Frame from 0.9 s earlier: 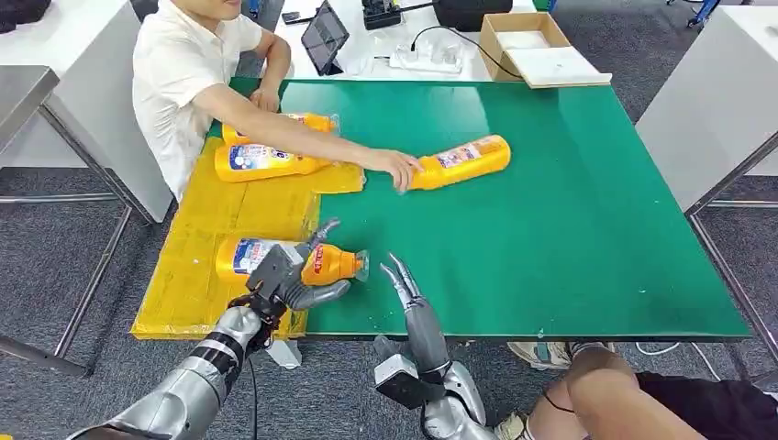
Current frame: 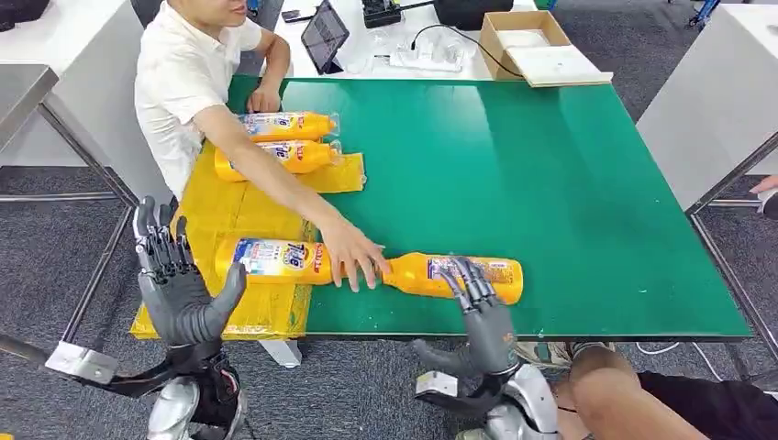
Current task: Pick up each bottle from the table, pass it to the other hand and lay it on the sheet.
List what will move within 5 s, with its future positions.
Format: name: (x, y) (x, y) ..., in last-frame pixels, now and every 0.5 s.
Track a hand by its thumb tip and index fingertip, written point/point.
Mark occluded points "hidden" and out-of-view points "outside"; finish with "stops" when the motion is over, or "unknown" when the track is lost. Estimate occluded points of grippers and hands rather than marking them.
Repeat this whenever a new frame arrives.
orange detergent bottle: (450, 276) (449, 275) (449, 275) (448, 271) (447, 266) (440, 265) (432, 260) (436, 244) (439, 228) (395, 239) (338, 257)
orange detergent bottle: (288, 261) (279, 227) (270, 192) (269, 186) stops
left robot hand: (238, 265)/(182, 218) (255, 270)/(194, 220) (271, 276)/(207, 223) (284, 277)/(222, 221) (290, 277)/(229, 218) (284, 275)/(224, 218) (275, 276)/(219, 224) (274, 281)/(228, 232) (273, 285)/(238, 239) (290, 300)/(261, 237) (312, 318)/(288, 232)
right robot hand: (415, 344)/(439, 270) (446, 326)/(468, 257) (478, 308)/(496, 244) (482, 297)/(495, 247) (481, 291)/(493, 248) (477, 293)/(487, 250) (469, 294)/(481, 248) (467, 285)/(487, 237) (464, 275)/(492, 226) (428, 286)/(452, 230) (384, 302)/(401, 238)
human hand on the left: (389, 270)/(372, 287) (332, 200)/(322, 217) (274, 131)/(271, 148) (208, 155)/(212, 166) (194, 177)/(200, 185) (194, 175)/(199, 184) (195, 172)/(199, 181) (198, 163)/(201, 172) (200, 155)/(203, 163) stops
human hand on the right: (249, 102)/(257, 113) (249, 100)/(258, 112) (249, 99)/(259, 111) (247, 102)/(255, 114) (199, 106)/(206, 117) outside outside outside outside outside outside
second person's hand: (771, 207)/(751, 191) (750, 226)/(729, 209) (730, 245)/(706, 227) (716, 248)/(693, 231) (717, 242)/(692, 228) (738, 225)/(711, 223) (755, 216)/(727, 224) outside outside outside outside

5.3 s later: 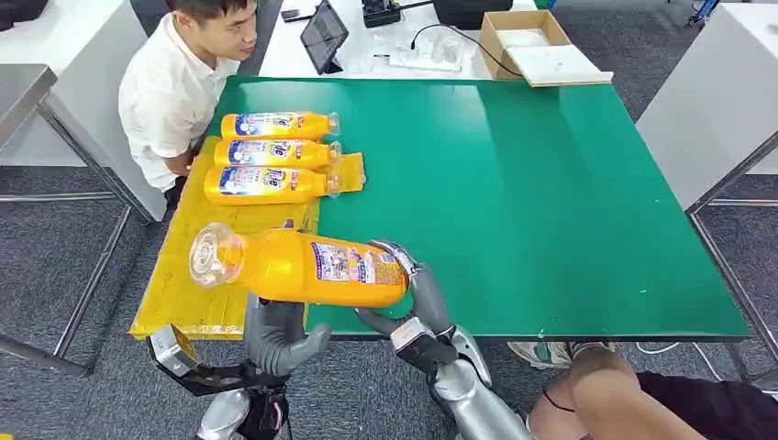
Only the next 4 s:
orange detergent bottle: (304, 267) (300, 279) (300, 290) (312, 300) (326, 301) (338, 296) (330, 287) (317, 277) (304, 267)
left robot hand: (326, 328)/(304, 228) (330, 329)/(311, 238) (330, 332)/(314, 243) (342, 338)/(319, 249) (355, 339)/(324, 258) (364, 334)/(328, 268) (353, 322)/(319, 263) (338, 307)/(307, 255) (322, 293)/(295, 247)
right robot hand: (357, 311)/(370, 243) (341, 322)/(353, 252) (331, 333)/(341, 262) (325, 337)/(336, 271) (326, 339)/(339, 278) (330, 340)/(344, 285) (330, 345)/(341, 283) (329, 351)/(335, 277) (328, 357)/(329, 272)

